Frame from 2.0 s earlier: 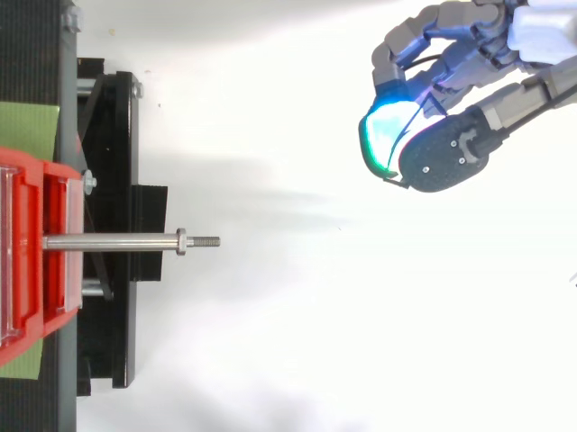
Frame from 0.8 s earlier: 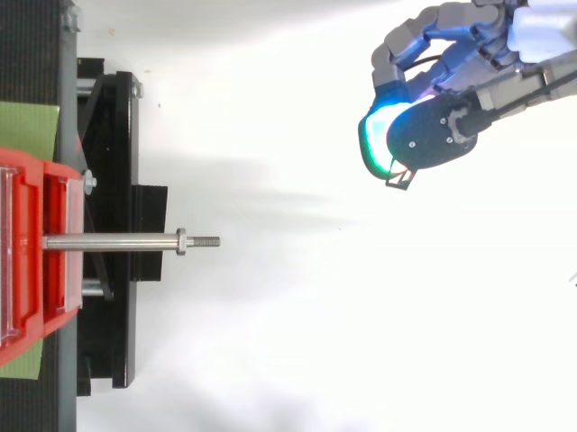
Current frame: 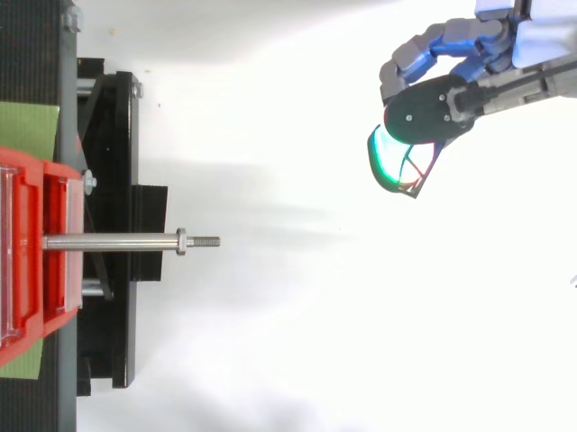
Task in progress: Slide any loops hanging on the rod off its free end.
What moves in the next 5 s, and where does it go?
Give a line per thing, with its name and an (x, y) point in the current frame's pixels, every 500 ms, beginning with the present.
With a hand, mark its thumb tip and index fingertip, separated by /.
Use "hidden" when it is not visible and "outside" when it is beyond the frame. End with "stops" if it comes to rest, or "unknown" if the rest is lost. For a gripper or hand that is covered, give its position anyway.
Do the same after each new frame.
black rectangular loop: (423, 156) (427, 156) (434, 157) (435, 154) (434, 151) (431, 149) (425, 142) (426, 140) (444, 112) (443, 115) (437, 122)
black rectangular loop: (427, 138) (432, 139) (436, 149) (437, 151) (435, 149) (432, 144) (432, 121) (433, 127) (447, 119) (445, 125) (439, 131)
black rectangular loop: (423, 156) (427, 156) (434, 157) (435, 154) (434, 151) (431, 149) (426, 143) (427, 141) (445, 114) (443, 116) (437, 123)
five-fingered robot hand: (397, 123)/(396, 172) (402, 124)/(400, 173) (422, 158)/(406, 174) (422, 170)/(406, 170) (418, 167)/(405, 168) (414, 154)/(404, 167) (406, 127)/(404, 167) (409, 137)/(405, 164) (439, 142)/(418, 137) (441, 165)/(417, 137) (438, 175)/(411, 141)

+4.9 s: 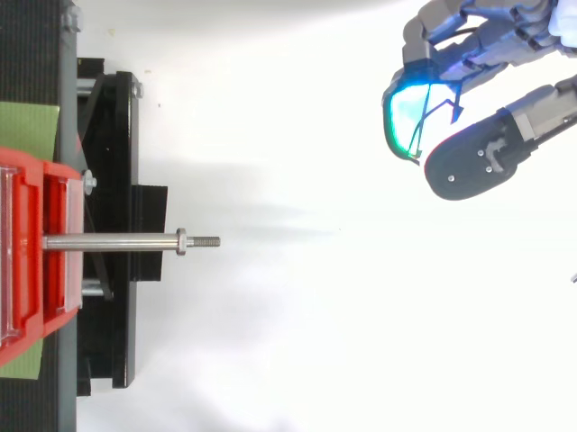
black rectangular loop: (436, 122) (442, 120) (438, 124) (436, 122) (438, 124) (441, 127) (444, 132) (443, 132) (441, 129) (445, 132) (452, 137)
black rectangular loop: (438, 131) (444, 129) (441, 129) (439, 124) (440, 122) (443, 127) (446, 134) (445, 134) (442, 128) (447, 134) (454, 142)
black rectangular loop: (436, 123) (442, 121) (439, 124) (437, 123) (438, 125) (442, 127) (445, 133) (444, 133) (442, 129) (446, 133) (453, 140)
five-fingered robot hand: (437, 175)/(410, 141) (443, 175)/(416, 138) (433, 151)/(414, 140) (428, 131)/(413, 139) (424, 126)/(415, 141) (426, 138)/(418, 143) (432, 150)/(419, 144) (433, 146)/(421, 146) (430, 132)/(423, 146) (432, 143)/(425, 147) (444, 164)/(430, 149)

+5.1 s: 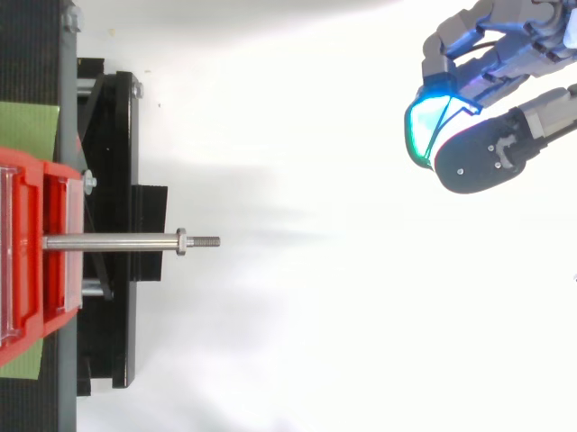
black rectangular loop: (453, 139) (447, 140) (449, 147) (425, 167) (305, 226) (269, 217) stops
black rectangular loop: (455, 144) (447, 139) (448, 148) (449, 154) (443, 154) (436, 151) (430, 159) (417, 163) (417, 165) (417, 165) (415, 173)
black rectangular loop: (454, 141) (447, 140) (449, 148) (454, 156) (458, 170) (439, 169) (434, 176) (430, 172) (434, 180) (433, 181) (423, 180)
five-fingered robot hand: (446, 168)/(431, 149) (431, 130)/(428, 157) (429, 149)/(427, 159) (435, 167)/(427, 159) (441, 177)/(427, 159) (434, 164)/(426, 161) (426, 174)/(415, 168) (414, 176)/(398, 173) (418, 197)/(395, 174) (418, 200)/(395, 175) (415, 202)/(394, 181)

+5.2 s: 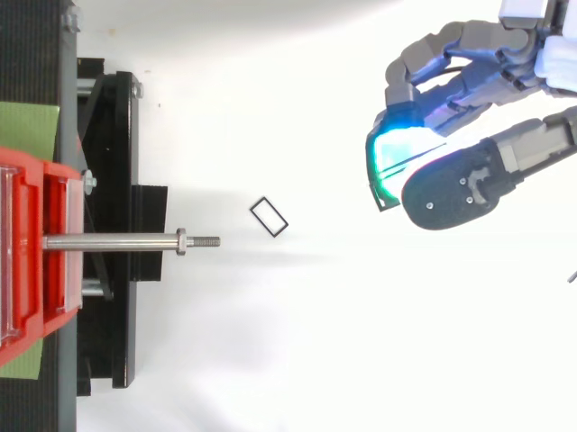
black rectangular loop: (415, 177) (414, 178) (414, 175) (414, 176) (414, 176) (414, 177) (423, 177) (438, 177) (454, 177) (465, 184) (466, 186)
black rectangular loop: (418, 180) (417, 178) (416, 175) (416, 176) (417, 177) (418, 179) (428, 180) (445, 182) (462, 183) (476, 188) (479, 191)
five-fingered robot hand: (414, 203)/(394, 184) (413, 190)/(394, 185) (403, 158)/(394, 185) (403, 160)/(395, 185) (405, 162)/(398, 187) (408, 164)/(401, 188) (420, 178)/(408, 190) (440, 199)/(417, 191) (460, 221)/(427, 193) (476, 234)/(437, 191) (477, 233)/(439, 190)

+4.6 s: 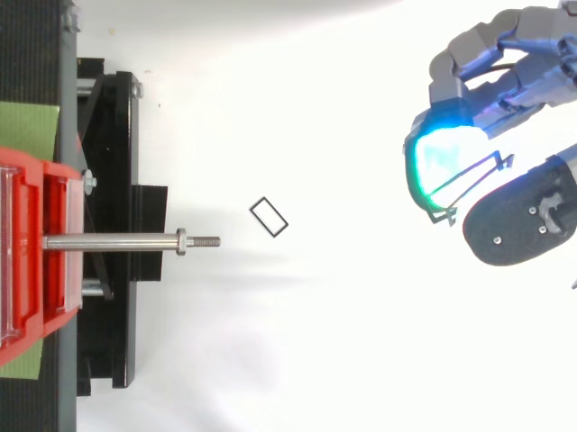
black rectangular loop: (466, 186) (466, 186) (469, 187) (476, 192) (413, 180) (369, 170) (369, 170) (369, 170) (369, 170) hidden hidden
black rectangular loop: (479, 190) (479, 191) (477, 193) (479, 196) (479, 194) (478, 186) (483, 184) (483, 188) (440, 193) (414, 200) (406, 203)
five-fingered robot hand: (479, 235)/(439, 191) (477, 232)/(439, 190) (474, 223)/(439, 190) (469, 207)/(439, 190) (465, 197)/(439, 190) (463, 179)/(441, 188) (467, 170)/(448, 190) (464, 177)/(451, 194) (426, 183)/(408, 198) (404, 195)/(376, 202) (398, 201)/(365, 204)

